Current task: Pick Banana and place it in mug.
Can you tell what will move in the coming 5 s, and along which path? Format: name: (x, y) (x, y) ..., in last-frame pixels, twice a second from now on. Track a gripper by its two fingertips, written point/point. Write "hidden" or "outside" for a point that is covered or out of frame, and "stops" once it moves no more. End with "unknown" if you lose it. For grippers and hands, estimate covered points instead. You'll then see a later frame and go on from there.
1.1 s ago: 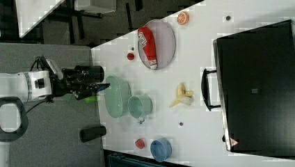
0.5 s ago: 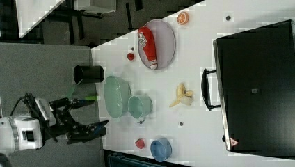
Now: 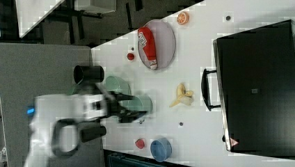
peeled yellow toy banana: (183, 96) (183, 96) (183, 96) (182, 95) (173, 95) (156, 95) (129, 97) (121, 107) (117, 113) (124, 108) (130, 104)
black two-finger gripper: (147, 112)/(134, 97) (169, 106)/(162, 99) (187, 101)/(184, 100) (191, 101)/(188, 100) (182, 101)/(179, 100) (165, 101)/(162, 99) (139, 103)/(135, 102) (128, 114)/(125, 112) (123, 120)/(120, 118) (129, 116)/(127, 113) (135, 113)/(133, 108)

